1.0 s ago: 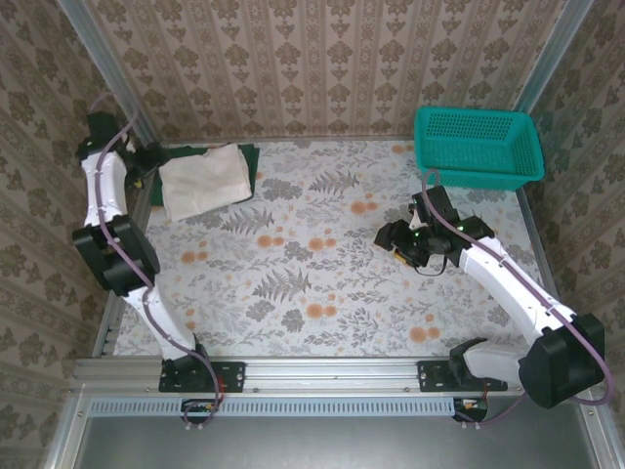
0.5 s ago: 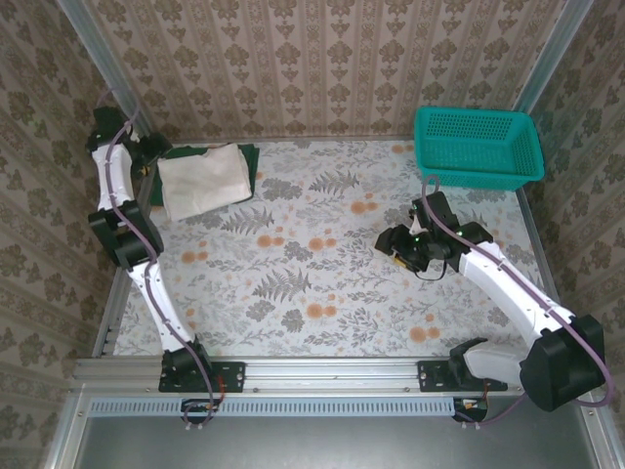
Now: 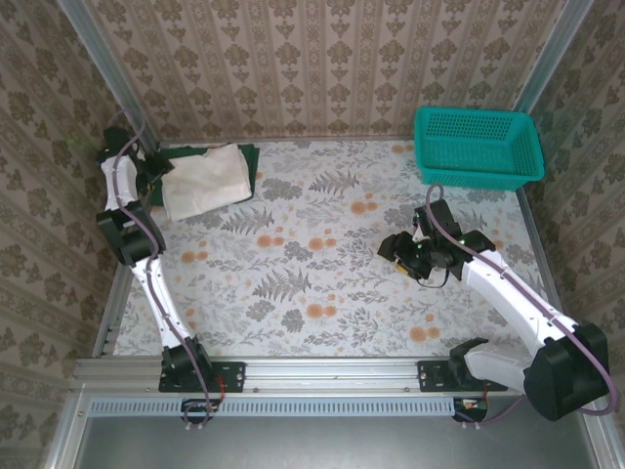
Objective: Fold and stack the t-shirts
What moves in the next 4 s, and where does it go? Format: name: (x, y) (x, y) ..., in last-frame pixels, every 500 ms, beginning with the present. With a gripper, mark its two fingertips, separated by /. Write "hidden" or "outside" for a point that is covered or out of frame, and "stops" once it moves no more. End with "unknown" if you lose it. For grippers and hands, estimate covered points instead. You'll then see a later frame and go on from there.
robot's left gripper: (154, 186)/(169, 172) (155, 171)/(169, 157) (169, 168)/(191, 150) (155, 160)/(188, 143) (158, 262)/(192, 246) (177, 247)/(209, 238) (180, 219)/(213, 215) (183, 219)/(216, 217) (187, 218)/(221, 217)
robot's right gripper: (381, 254)/(395, 265) (382, 255)/(397, 266) (391, 242)/(409, 255) (438, 220)/(473, 237) (449, 234)/(487, 246) (428, 238)/(464, 242) (428, 212)/(463, 216) stops

